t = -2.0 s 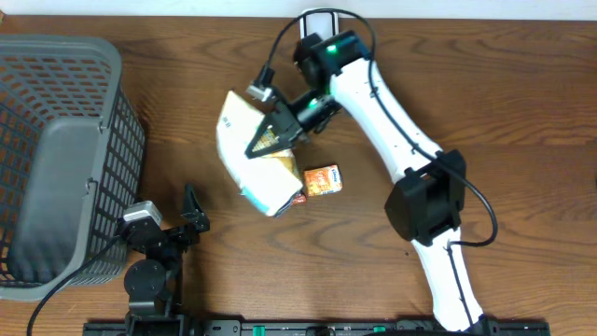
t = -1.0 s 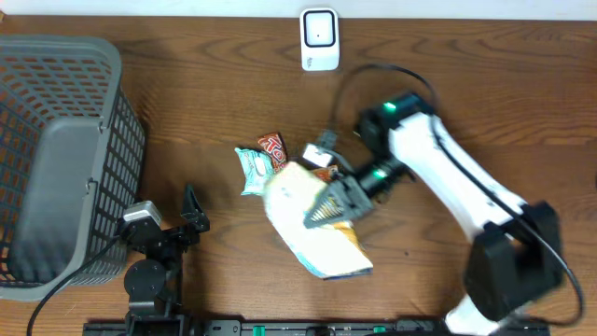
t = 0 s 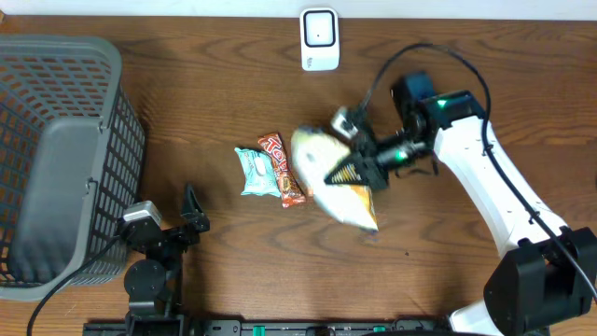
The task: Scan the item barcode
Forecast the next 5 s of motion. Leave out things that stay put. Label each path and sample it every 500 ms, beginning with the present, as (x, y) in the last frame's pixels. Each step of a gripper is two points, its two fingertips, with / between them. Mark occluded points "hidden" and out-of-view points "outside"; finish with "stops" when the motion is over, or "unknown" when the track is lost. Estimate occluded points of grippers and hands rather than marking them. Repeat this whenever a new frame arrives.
yellow and white chip bag: (336, 181) (352, 135) (368, 89) (368, 61) (365, 46) (398, 47) (494, 63) (568, 130) (574, 144) stops
robot's right gripper: (327, 176)/(327, 176) (359, 106)/(360, 105) (362, 74)/(363, 73) (349, 41)/(349, 40) (354, 42)/(354, 41) (373, 37)/(373, 37) (502, 43)/(503, 43) (583, 126)/(585, 126) (556, 85)/outside (458, 41)/(495, 59) (333, 139)/(358, 127)

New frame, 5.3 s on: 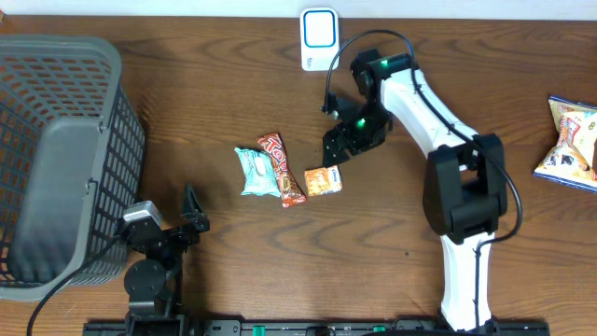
small orange packet: (323, 180) (323, 180) (318, 193) (322, 188) (329, 205) (337, 241) (337, 221) (334, 162) (331, 66) (326, 21) hidden
robot's right gripper: (326, 164)/(351, 153) (320, 173)/(338, 165) (322, 185)/(322, 185) (336, 184)/(336, 184) (337, 195)/(337, 195) (350, 249)/(350, 249) (344, 242)/(344, 242) (344, 158)/(344, 158) (342, 61)/(342, 61) (339, 23)/(339, 23) (332, 18)/(332, 18)

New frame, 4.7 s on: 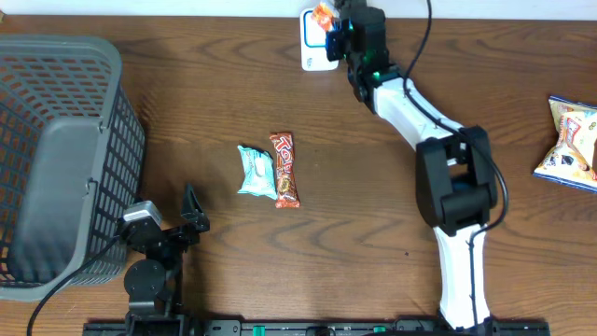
small orange packet: (324, 17) hidden hidden hidden (517, 144) stops
red candy bar: (285, 170) (285, 170) (285, 170) (285, 170) (285, 170) (285, 170) (285, 170) (285, 170) (281, 172) (275, 176) (271, 178)
light teal packet: (257, 173) (257, 173) (257, 173) (257, 173) (257, 173) (257, 173) (257, 173) (257, 173) (254, 174) (248, 177) (244, 179)
robot's right gripper: (336, 18)/(336, 18) (336, 24)/(336, 24) (445, 28)/(445, 28) (555, 118)/(568, 119) (501, 83)/(550, 94) (321, 94)/(357, 95) (282, 160)/(317, 150) (279, 169)/(308, 160) (270, 175)/(298, 164) (261, 172)/(290, 160) (256, 170)/(285, 159)

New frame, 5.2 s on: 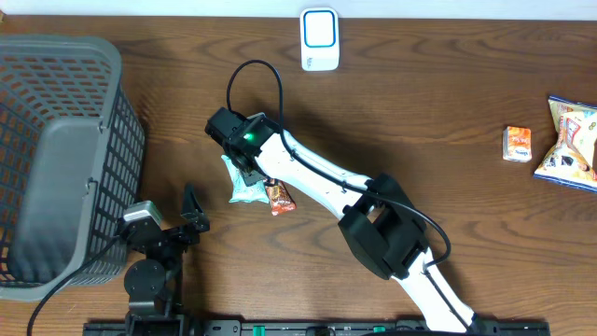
red candy bar: (271, 178) (273, 178) (290, 179) (298, 178) (290, 175) (270, 171) (276, 188) (318, 227) (344, 248) (347, 205) (348, 137)
robot's right gripper: (257, 170)/(286, 160) (259, 175)/(284, 164) (290, 183)/(290, 183) (295, 188)/(295, 188) (289, 184)/(289, 184) (268, 178)/(268, 178) (266, 195)/(266, 195) (314, 230)/(314, 230) (346, 259)/(346, 259) (349, 222)/(349, 222) (347, 144)/(347, 144)

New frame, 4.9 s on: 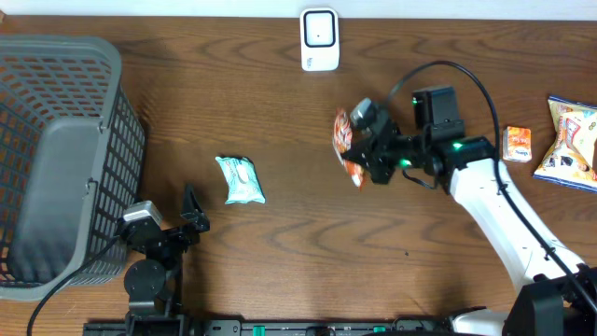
yellow and white chip bag: (574, 144) (574, 144) (574, 144) (574, 144) (574, 144) (578, 149) (581, 153) stops
small orange packet: (517, 144) (517, 144) (517, 144) (517, 144) (517, 144) (521, 150) (523, 155) stops
red candy bar: (347, 147) (353, 94) (329, 47) (339, 60) (418, 69) (513, 93) (542, 109) stops
robot's right gripper: (343, 153)/(343, 153) (346, 97)/(346, 97) (323, 50)/(323, 50) (326, 56)/(326, 56) (413, 65)/(413, 65) (528, 100)/(531, 101) (533, 62)/(570, 89) (383, 37)/(423, 54) (240, 144)/(281, 137) (223, 170)/(263, 152) (220, 188)/(255, 167)

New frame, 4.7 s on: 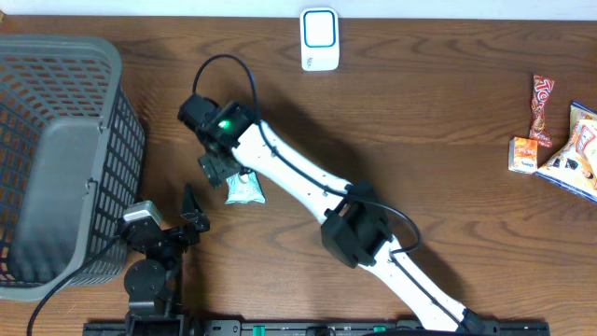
light teal packet: (241, 180) (241, 180) (265, 167) (291, 154) (307, 144) (304, 144) (304, 144) (314, 141) (338, 136) (329, 144) (312, 159)
robot's right gripper: (220, 174)/(258, 155) (225, 187)/(254, 170) (245, 180)/(255, 174) (278, 180)/(284, 177) (315, 132)/(322, 134) (321, 131)/(337, 135) (279, 144)/(309, 130) (301, 142)/(320, 133) (337, 139)/(337, 139) (316, 152)/(316, 152) (284, 165)/(284, 165)

